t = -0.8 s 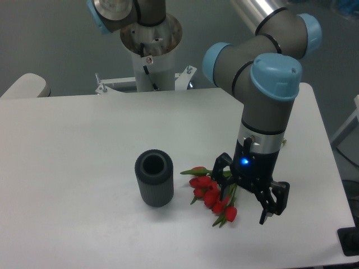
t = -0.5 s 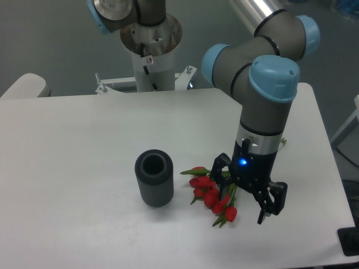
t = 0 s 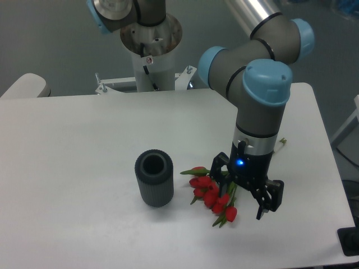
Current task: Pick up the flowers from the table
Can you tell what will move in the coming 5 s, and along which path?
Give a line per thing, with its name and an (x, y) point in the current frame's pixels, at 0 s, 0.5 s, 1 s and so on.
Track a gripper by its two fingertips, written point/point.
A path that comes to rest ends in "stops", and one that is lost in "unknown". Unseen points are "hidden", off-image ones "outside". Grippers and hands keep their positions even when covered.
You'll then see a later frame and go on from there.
gripper: (258, 216)/(223, 197) (263, 195)/(231, 179) (263, 179)/(233, 165) (258, 176)/(234, 157) (258, 181)/(235, 161) (254, 181)/(231, 163) (250, 180)/(227, 163) (247, 181)/(223, 165) (239, 185)/(217, 168) (236, 186)/(222, 176) (237, 187)/(228, 180)

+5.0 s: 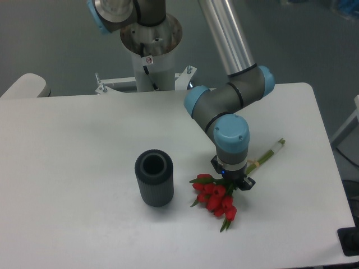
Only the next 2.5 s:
bouquet of red tulips: (231, 186) (243, 191) (228, 203) (214, 208) (209, 200) (208, 194)
gripper: (237, 187)/(228, 180) (250, 192)/(241, 185) (243, 207)/(232, 199) (222, 208)/(209, 200) (220, 207)/(205, 197) (214, 206)/(198, 196)

